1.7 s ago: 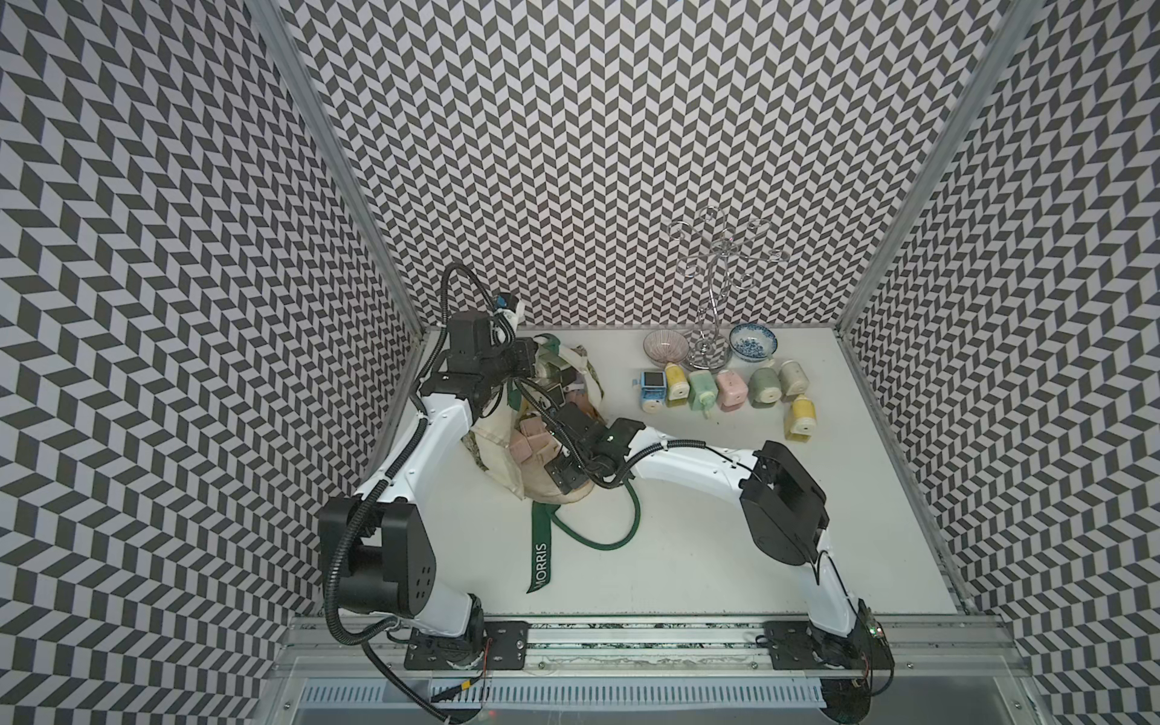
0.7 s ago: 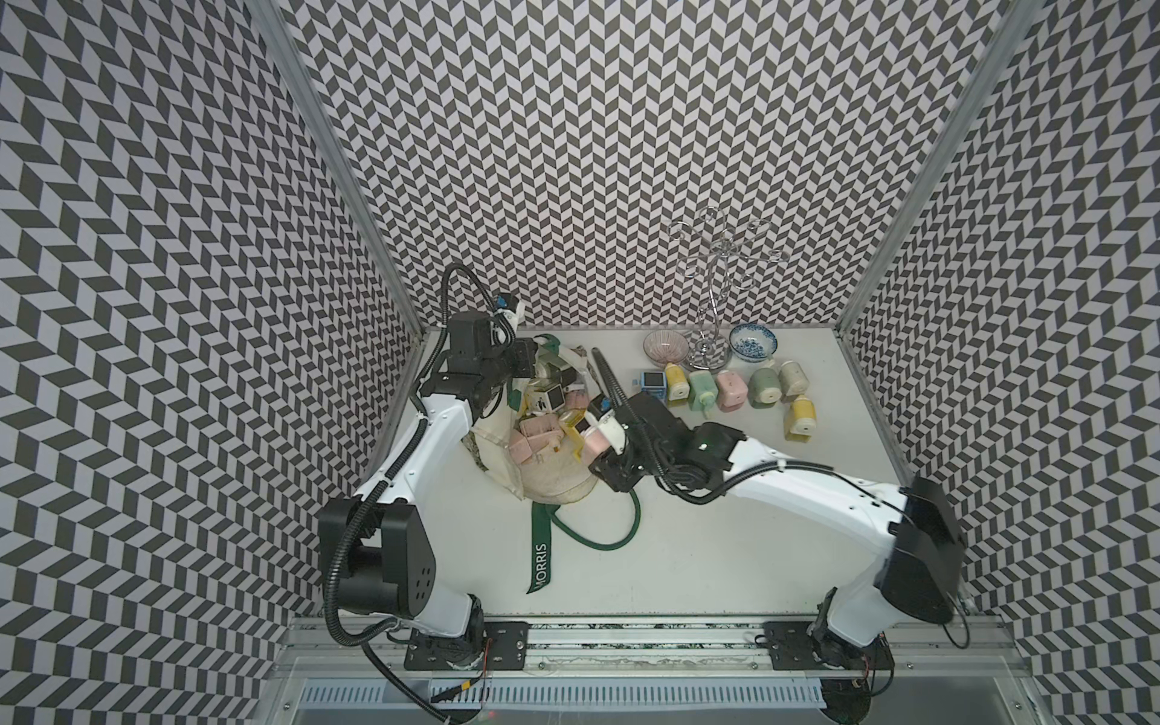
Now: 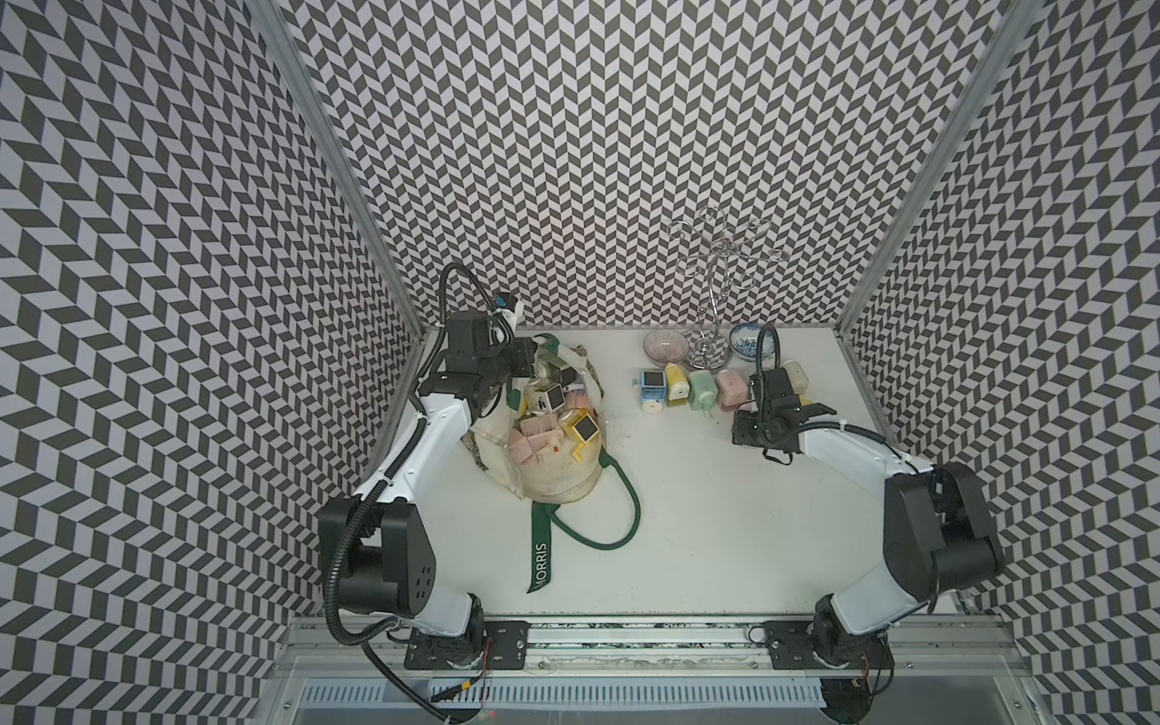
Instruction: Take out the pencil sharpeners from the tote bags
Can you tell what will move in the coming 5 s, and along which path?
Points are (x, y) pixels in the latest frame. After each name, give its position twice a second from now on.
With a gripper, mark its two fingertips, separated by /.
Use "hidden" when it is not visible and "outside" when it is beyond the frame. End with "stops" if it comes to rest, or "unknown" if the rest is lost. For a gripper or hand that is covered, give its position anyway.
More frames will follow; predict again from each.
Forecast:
yellow pencil sharpener with dark window: (582, 431) (582, 431) (582, 431) (582, 431) (582, 431) (582, 431) hidden (574, 426) (572, 425) (609, 416) (665, 404)
right gripper: (734, 439)/(738, 413) (746, 433)/(750, 409) (753, 428)/(759, 404) (719, 425)/(728, 401) (610, 440)/(624, 425) (554, 463)/(572, 444) (550, 446)/(571, 426) (557, 442)/(578, 420) (564, 438)/(582, 417) (602, 427)/(621, 408) (656, 415)/(678, 397)

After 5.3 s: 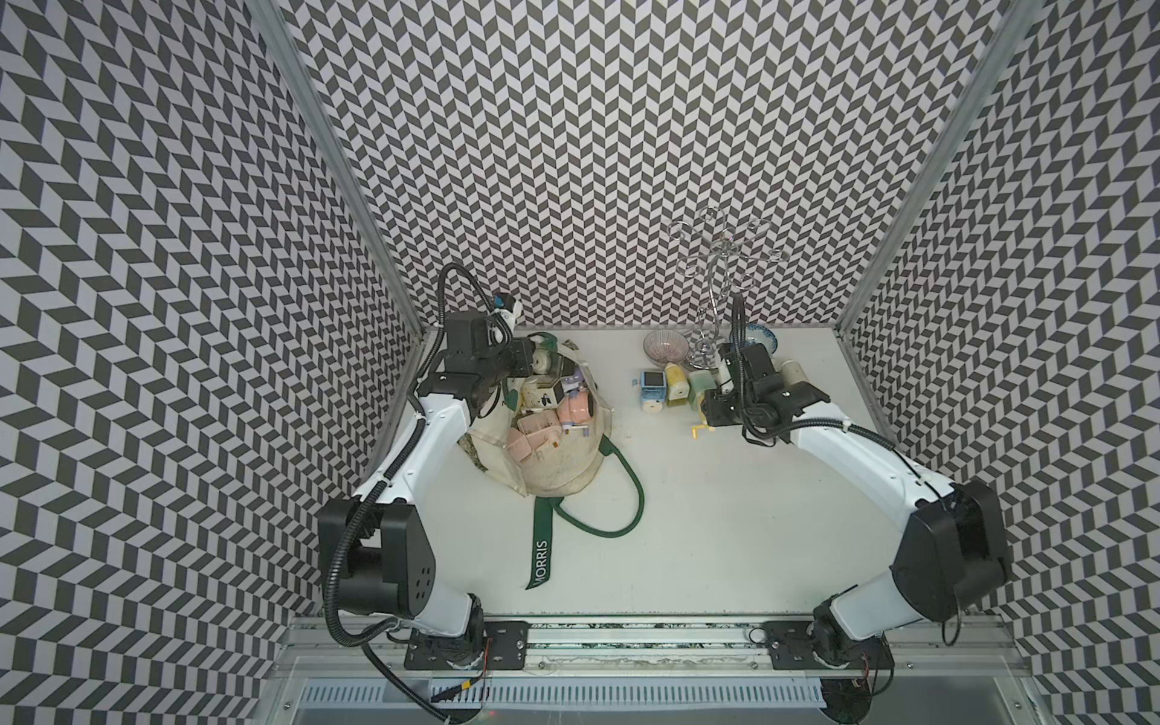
yellow pencil sharpener with dark window: (712, 411) (734, 430) (743, 428) (745, 426) stops
right gripper: (703, 415)/(721, 399) (721, 430)/(743, 419) (730, 424)/(754, 417) (730, 421)/(756, 414) (738, 416)/(762, 412) (742, 414)/(766, 410) (736, 400)/(751, 384) (672, 408)/(689, 395) (587, 451)/(605, 437) (542, 433)/(564, 420) (526, 410)/(547, 397)

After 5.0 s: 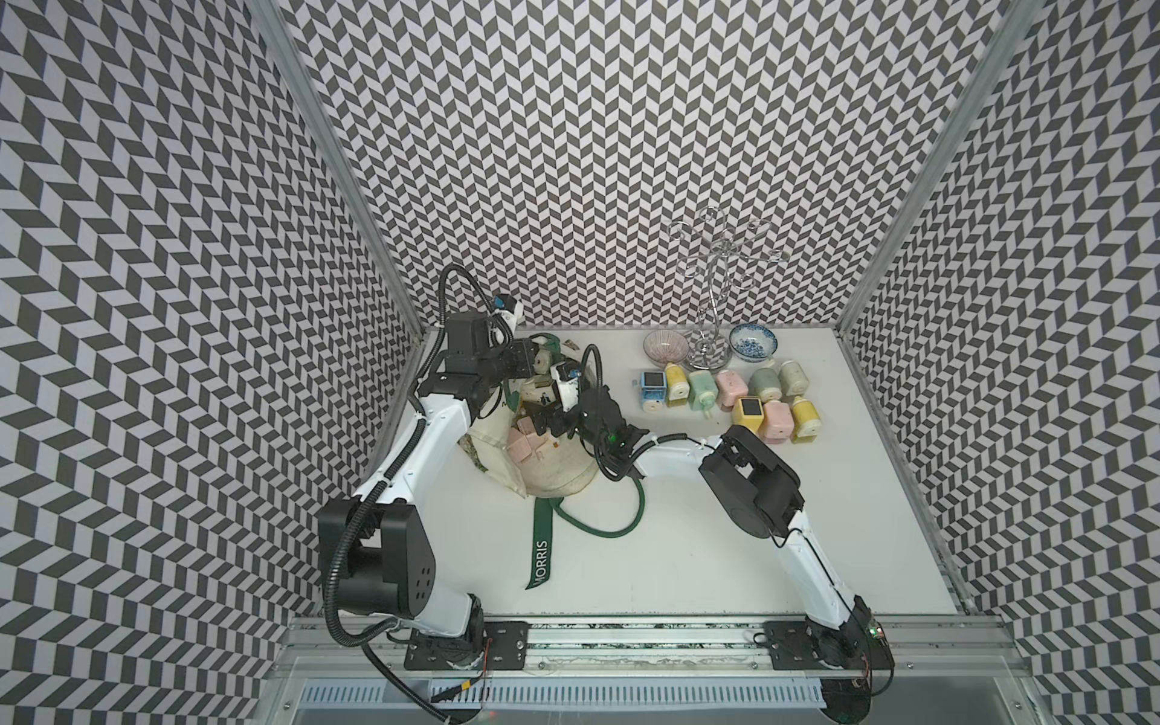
beige pencil sharpener: (538, 391) (531, 415) (533, 413) (536, 410) (548, 422) (559, 434) (589, 435) (630, 429) (672, 423) (698, 419) (709, 421)
right gripper: (526, 410)/(547, 397) (533, 440)/(551, 422) (532, 431)/(551, 414) (533, 422)/(553, 406) (543, 435)/(563, 417) (553, 448)/(572, 429) (580, 448)/(601, 430) (620, 441)/(642, 424) (660, 433)/(683, 419) (687, 426)/(710, 416) (699, 422)/(721, 414)

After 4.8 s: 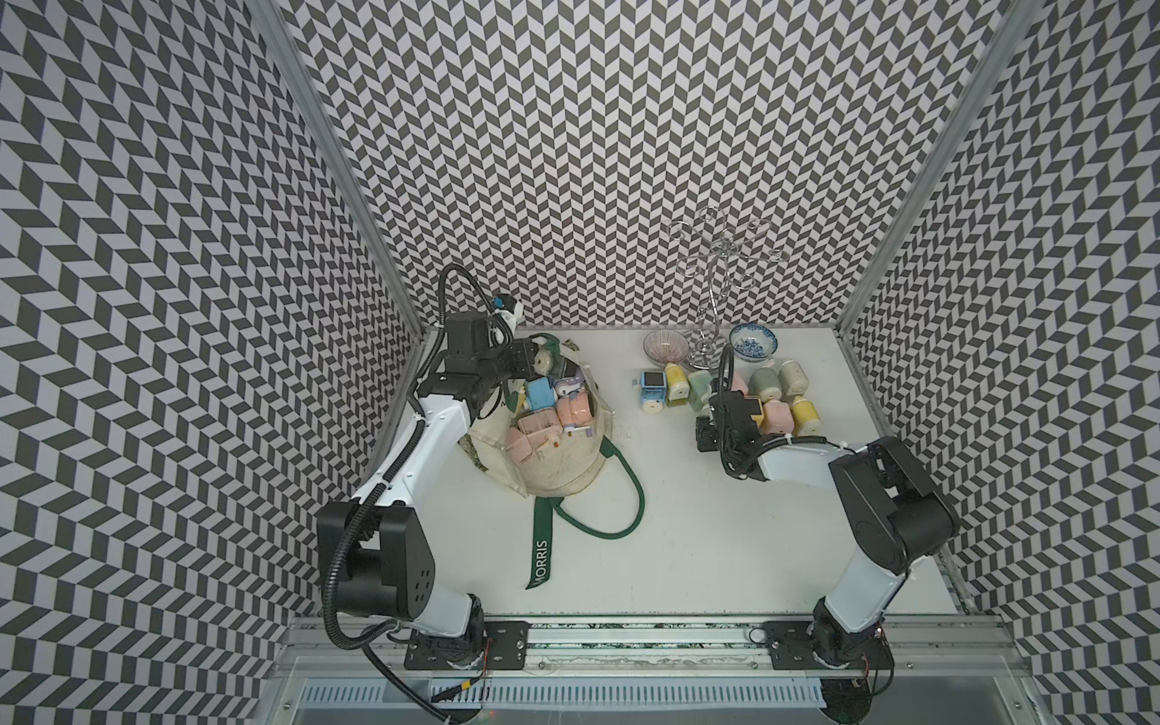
right gripper: (698, 422)/(720, 415) (701, 420)/(723, 413) (700, 419)/(725, 412) (701, 415)/(727, 407) (684, 412)/(703, 399) (581, 448)/(601, 436) (561, 443)/(581, 430) (541, 438)/(561, 424) (534, 428)/(554, 416) stops

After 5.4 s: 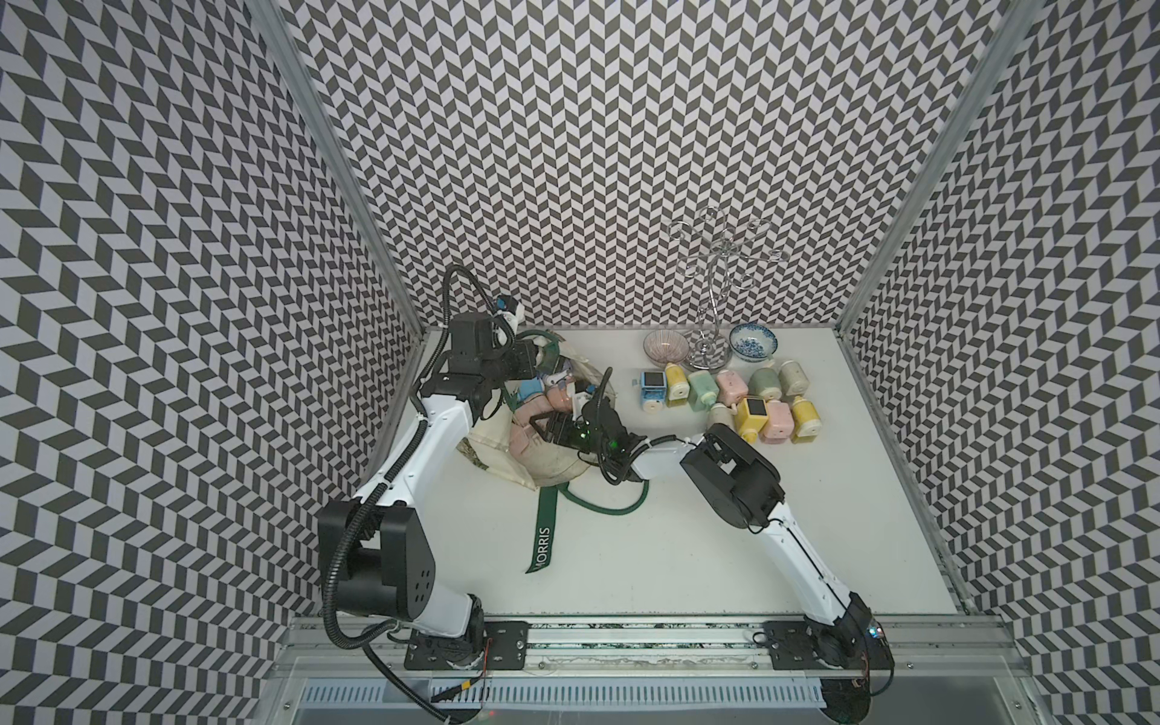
dusty pink pencil sharpener: (533, 413) (533, 414) (533, 415) (535, 415) (535, 415) (541, 419) (560, 429) (574, 435) stops
right gripper: (531, 422)/(553, 410) (534, 425)/(554, 413) (536, 427)/(556, 416) (541, 426)/(561, 413) (538, 426)/(558, 413) (548, 427)/(567, 414) (573, 424)/(590, 414) (586, 431)/(602, 419) (582, 450)/(599, 435) (569, 454)/(591, 439) (559, 445)/(582, 429)

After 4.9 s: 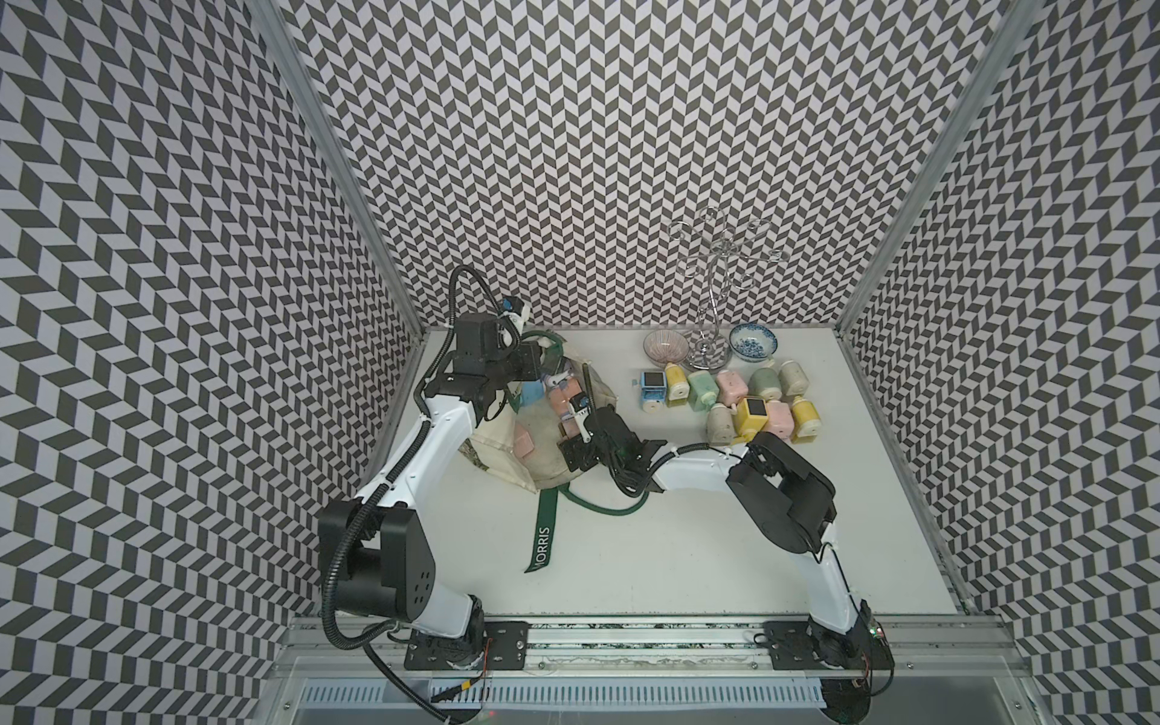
cream tote bag with green straps: (538, 420) (538, 420) (538, 420) (538, 420) (538, 420) (538, 420) (538, 420) (541, 424) (543, 436) (542, 446) (542, 446)
dusty pink pencil sharpener: (576, 433) (578, 433) (591, 437) hidden hidden hidden hidden (678, 435) hidden hidden (685, 431)
light pink pencil sharpener: (522, 440) (522, 440) (522, 440) (522, 440) (522, 440) (522, 440) (522, 440) (521, 445) (520, 451) hidden (520, 471)
salmon pencil sharpener: (565, 395) (565, 395) (565, 395) (565, 395) (565, 395) (565, 395) (565, 395) (569, 401) (577, 419) (580, 437) (580, 448)
left gripper: (544, 359)/(544, 366) (544, 359)/(544, 366) (544, 359)/(544, 366) (544, 359)/(544, 366) (544, 359)/(544, 366) (544, 359)/(544, 366) (544, 359)/(544, 366) (549, 366)/(549, 373) (563, 397)/(562, 404) (572, 430)/(571, 437) (567, 426)/(565, 433)
right gripper: (560, 446)/(584, 430) (565, 446)/(586, 429) (582, 451)/(602, 433) (624, 447)/(643, 431) (645, 448)/(665, 433) (643, 451)/(663, 437) (643, 444)/(667, 430) (630, 423)/(650, 411) (610, 432)/(629, 420) (609, 443)/(627, 426) (609, 461)/(627, 434)

